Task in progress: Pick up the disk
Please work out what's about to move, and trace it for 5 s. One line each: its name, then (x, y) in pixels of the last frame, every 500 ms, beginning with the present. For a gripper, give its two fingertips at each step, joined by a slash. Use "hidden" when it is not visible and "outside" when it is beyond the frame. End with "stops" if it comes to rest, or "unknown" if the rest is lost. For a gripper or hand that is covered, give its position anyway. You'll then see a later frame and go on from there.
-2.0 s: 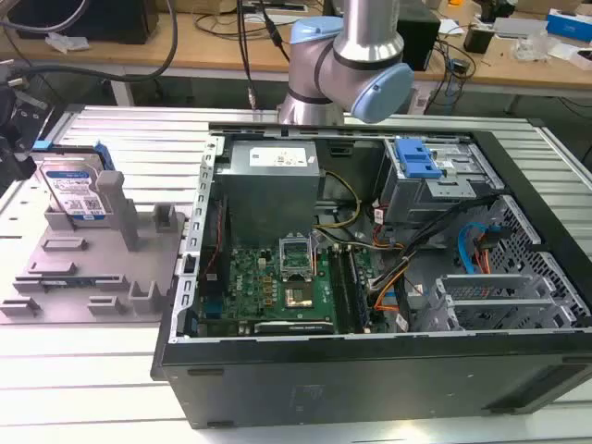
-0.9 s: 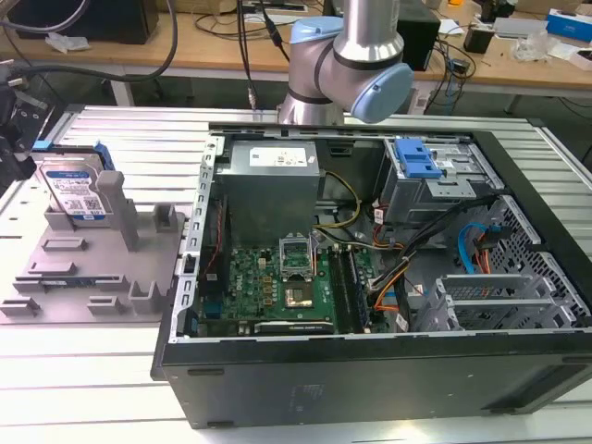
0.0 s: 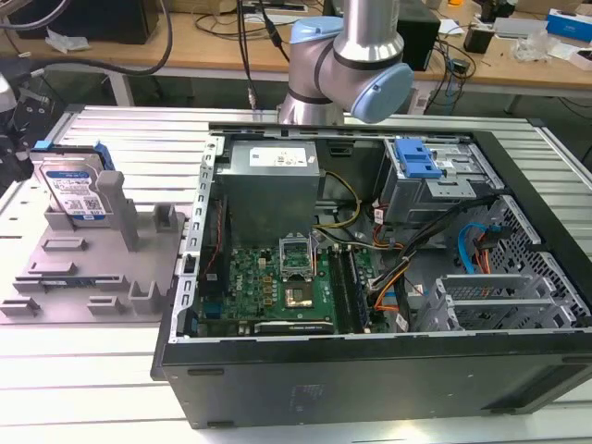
black robot gripper: (30, 175)/(10, 180) (28, 177)/(12, 177) (26, 178)/(16, 175) (25, 179)/(21, 172) (15, 183)/(34, 170) (9, 186)/(41, 169) (10, 187)/(41, 169) (11, 188)/(41, 168) (12, 189)/(40, 168) (13, 191)/(40, 167) (16, 191)/(42, 167)

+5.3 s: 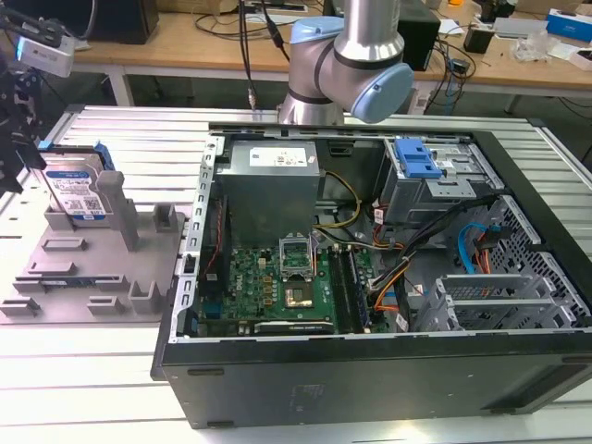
black robot gripper: (18, 191)/(43, 167) (23, 191)/(45, 167) (27, 191)/(47, 167) (29, 190)/(48, 165) (32, 186)/(49, 163) (35, 180)/(50, 158) (43, 165)/(58, 145) (46, 156)/(61, 138) (41, 154)/(55, 137) (35, 152)/(50, 136) (30, 150)/(44, 136)

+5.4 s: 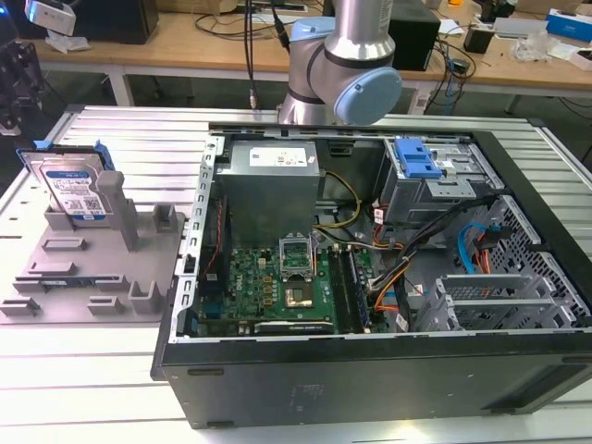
black robot gripper: (26, 149)/(40, 135) (27, 150)/(40, 136) (28, 152)/(41, 137) (29, 154)/(43, 138) (32, 156)/(45, 140) (34, 159)/(47, 142) (36, 161)/(49, 144) (38, 164)/(52, 145) (39, 166)/(53, 147) (41, 168)/(54, 149) (42, 170)/(54, 150)

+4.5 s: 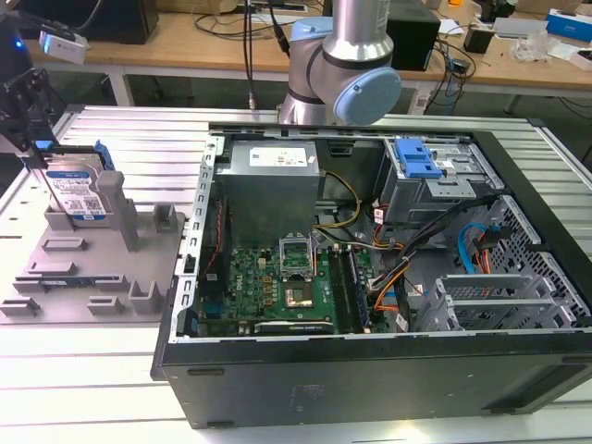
hard disk in blue caddy: (75, 186) (75, 186) (75, 186) (75, 186) (75, 186) (75, 186) (75, 185) (75, 185) (75, 185) (72, 179) (68, 170)
black robot gripper: (41, 168)/(54, 149) (42, 170)/(54, 150) (43, 172)/(54, 152) (44, 174)/(55, 154) (44, 175)/(56, 155) (44, 176)/(56, 155) (47, 175)/(54, 160) (48, 174)/(53, 164) (48, 174)/(53, 164) (45, 167)/(49, 157) (39, 156)/(43, 146)

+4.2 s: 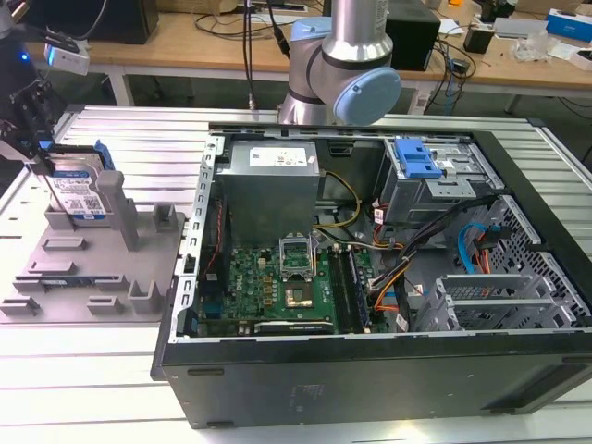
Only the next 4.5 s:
hard disk in blue caddy: (75, 185) (71, 176) (66, 166) (62, 157) (57, 147) (49, 127) (41, 109) (28, 80) (23, 71) (19, 61)
black robot gripper: (48, 174)/(53, 164) (42, 163)/(47, 153) (37, 152)/(41, 142) (31, 141)/(35, 130) (25, 130)/(30, 119) (12, 106)/(17, 96) (1, 85)/(6, 75) outside outside outside

